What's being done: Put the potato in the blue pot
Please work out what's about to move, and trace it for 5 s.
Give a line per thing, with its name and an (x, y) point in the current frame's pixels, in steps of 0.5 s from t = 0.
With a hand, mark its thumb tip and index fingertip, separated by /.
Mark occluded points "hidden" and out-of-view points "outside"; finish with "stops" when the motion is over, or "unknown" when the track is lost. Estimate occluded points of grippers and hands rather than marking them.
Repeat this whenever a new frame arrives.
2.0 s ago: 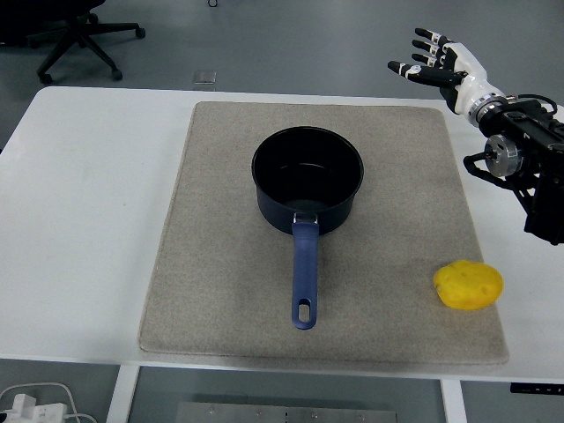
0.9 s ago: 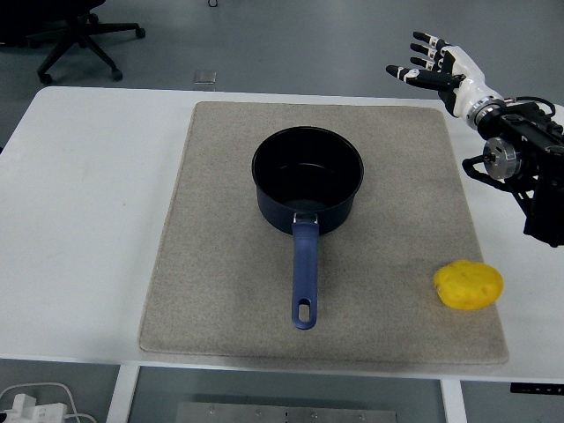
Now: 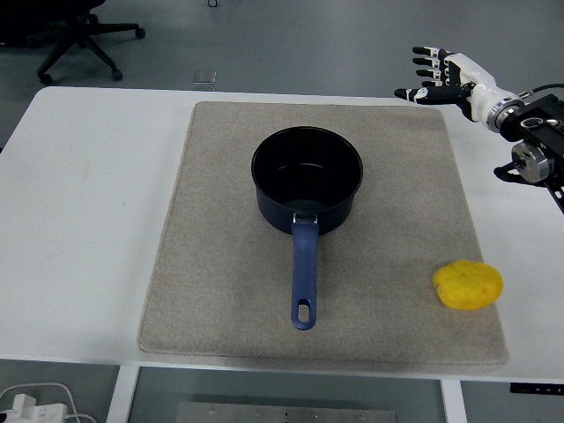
black and white robot hand: (396, 93)/(413, 49) (441, 103)/(449, 54) (481, 132)/(477, 77) (516, 181)/(502, 121) (546, 226)/(527, 164) (561, 258)/(533, 193) (562, 251)/(535, 186) (562, 252)/(533, 184) (561, 260)/(527, 186) (533, 270)/(498, 200) (500, 281)/(466, 214)

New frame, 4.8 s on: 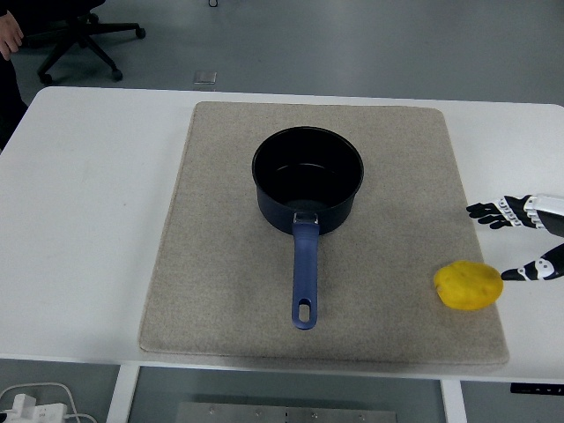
yellow potato: (468, 285) (468, 285) (468, 285) (468, 285) (468, 285) (468, 285) (468, 285) (471, 289) (471, 269) (471, 243) (467, 200)
black and white robot hand: (502, 276)/(467, 209) (498, 287)/(465, 221) (494, 302)/(464, 235) (485, 304)/(458, 236) (481, 309)/(455, 240) (464, 312)/(440, 242) (457, 312)/(433, 244) (462, 308)/(441, 267) (461, 287)/(441, 246) (460, 261)/(442, 219) (456, 218)/(437, 176)

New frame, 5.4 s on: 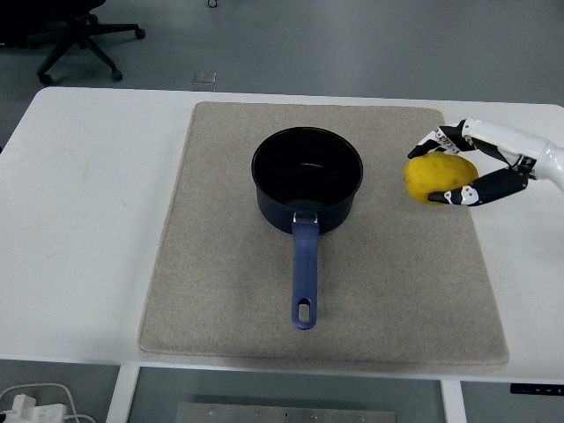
yellow potato: (440, 178) (371, 159) (313, 152) (282, 145) (275, 135) (285, 144) (295, 142) (306, 141) (315, 147) (302, 176) (295, 181)
black and white robot hand: (429, 197)/(409, 156) (362, 177)/(339, 139) (304, 171)/(280, 135) (272, 163)/(249, 129) (265, 152)/(245, 119) (273, 159)/(255, 127) (283, 157)/(265, 126) (294, 156)/(277, 124) (305, 161)/(286, 127) (306, 164)/(281, 103) (316, 158)/(292, 97)

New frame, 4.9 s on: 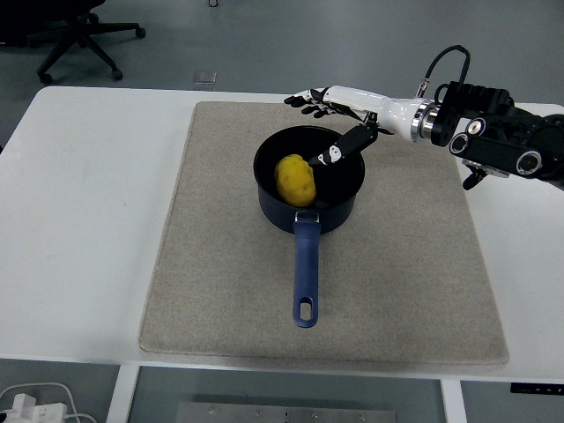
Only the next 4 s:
black and white robot hand: (309, 162)/(285, 101) (336, 147)/(313, 86) (388, 139)/(371, 76) (459, 128)/(453, 68) (503, 99)/(518, 48) (493, 64)/(519, 33) (472, 60)/(499, 43) (466, 86)/(491, 72) (468, 87)/(493, 75)

